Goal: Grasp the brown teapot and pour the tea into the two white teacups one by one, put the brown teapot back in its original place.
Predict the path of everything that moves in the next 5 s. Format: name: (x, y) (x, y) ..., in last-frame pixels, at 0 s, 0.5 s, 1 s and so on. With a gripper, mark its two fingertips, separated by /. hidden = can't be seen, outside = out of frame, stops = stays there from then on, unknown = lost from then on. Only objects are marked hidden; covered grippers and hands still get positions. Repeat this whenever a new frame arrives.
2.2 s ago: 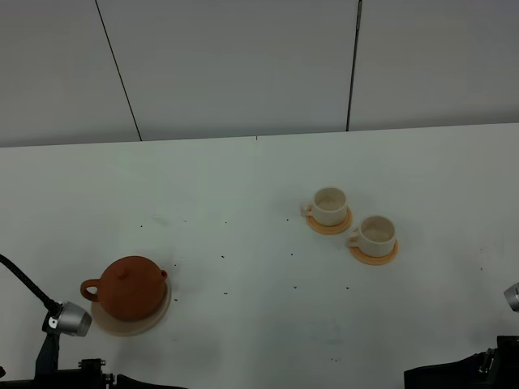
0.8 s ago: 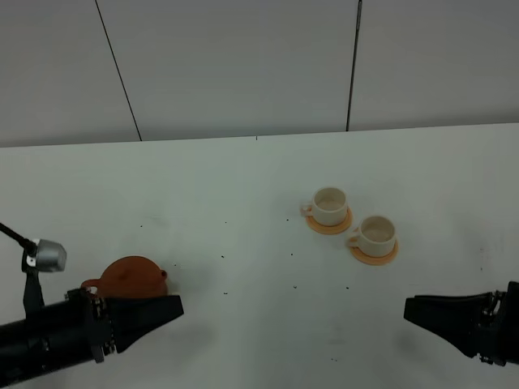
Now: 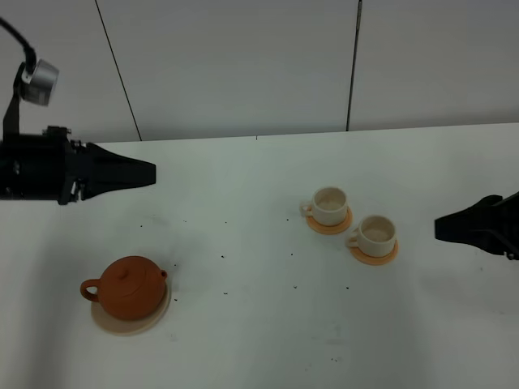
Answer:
left gripper: (155, 172)/(155, 176) (121, 182)/(121, 187) (115, 195)/(114, 200) (111, 204)/(110, 209) (110, 209)/(108, 214) (107, 212)/(105, 217) (97, 219)/(95, 224) (88, 213)/(91, 226) (90, 218)/(100, 246) (105, 250)/(104, 278) (109, 272)/(90, 304)
right gripper: (435, 226)/(435, 232) (509, 250)/(511, 256) outside outside outside outside outside outside outside outside outside

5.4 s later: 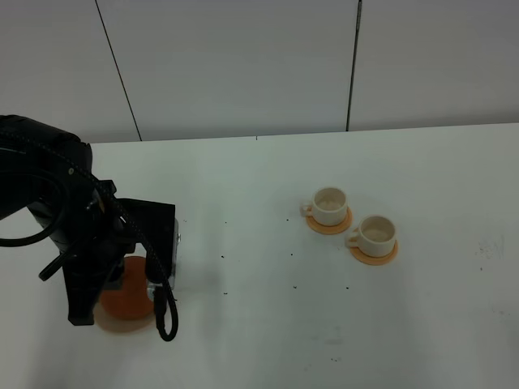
left gripper: (111, 288)/(81, 323) (87, 290)/(60, 319) (63, 291)/(40, 315) (64, 287)/(43, 310) (73, 281)/(54, 304) (81, 277)/(64, 300) (90, 277)/(73, 301) (97, 280)/(81, 304) (99, 282)/(84, 304) (95, 287)/(83, 305) (91, 292)/(82, 305)

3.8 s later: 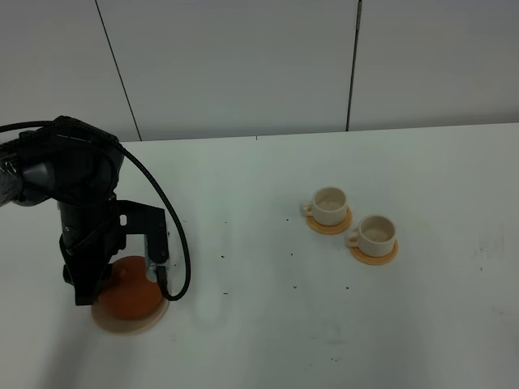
brown teapot: (130, 289) (130, 288) (130, 288) (130, 288) (134, 287) (138, 286) (142, 281) (146, 270) (162, 256) (193, 240) (217, 225)
left gripper: (101, 280)/(84, 304) (96, 285)/(83, 305) (92, 291)/(82, 305) (90, 294)/(82, 305) (93, 294)/(85, 305) (96, 294)/(88, 305) (98, 290)/(90, 302) (101, 283)/(91, 294) (117, 273)/(108, 285) (152, 263)/(144, 276) (180, 247)/(174, 260)

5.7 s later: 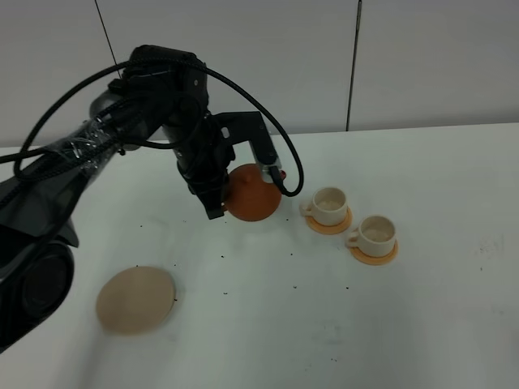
brown teapot: (251, 193) (277, 202) (294, 207) (303, 211) (309, 214) (316, 216) (317, 215) (317, 210) (318, 207) stops
left gripper: (221, 207)/(216, 217) (245, 216)/(240, 225) (261, 222)/(257, 231) (270, 226)/(265, 236) (278, 231)/(274, 241) (285, 236)/(281, 245) (286, 236)/(282, 246) (285, 232)/(281, 242) (285, 229)/(280, 239) (283, 227)/(278, 237) (282, 224)/(276, 234)

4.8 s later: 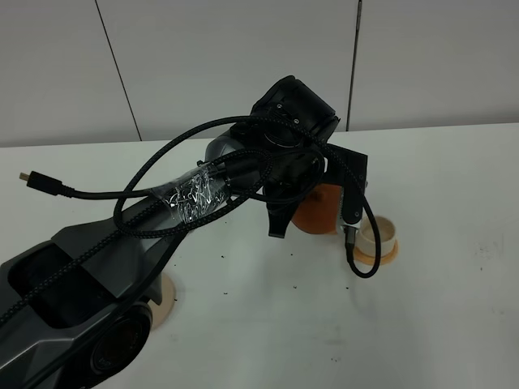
brown teapot: (317, 205) (320, 200) (326, 195) (330, 195) (335, 195) (339, 195) (339, 194) (341, 193) (341, 192) stops
left gripper: (282, 226)/(277, 236) (281, 221)/(274, 230) (286, 215)/(279, 224) (290, 213)/(282, 222) (295, 212)/(288, 221) (299, 211)/(292, 219) (299, 208)/(291, 216) (301, 205)/(293, 213) (302, 203)/(294, 210) (302, 200)/(294, 207) (302, 197)/(294, 204)

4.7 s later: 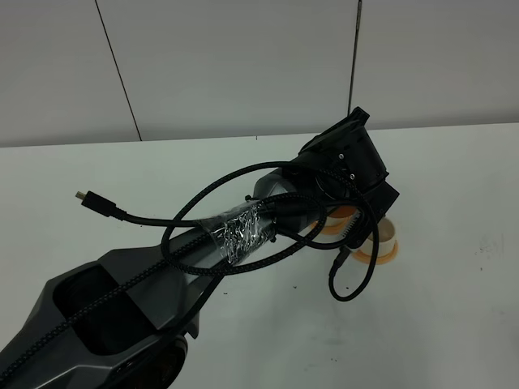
left gripper: (302, 199)/(294, 205) (302, 196)/(294, 203) (303, 194)/(295, 200) (303, 194)/(295, 199) (309, 194)/(301, 199) (311, 193)/(302, 198) (311, 192)/(302, 197) (311, 191)/(302, 195) (311, 190)/(302, 194) stops

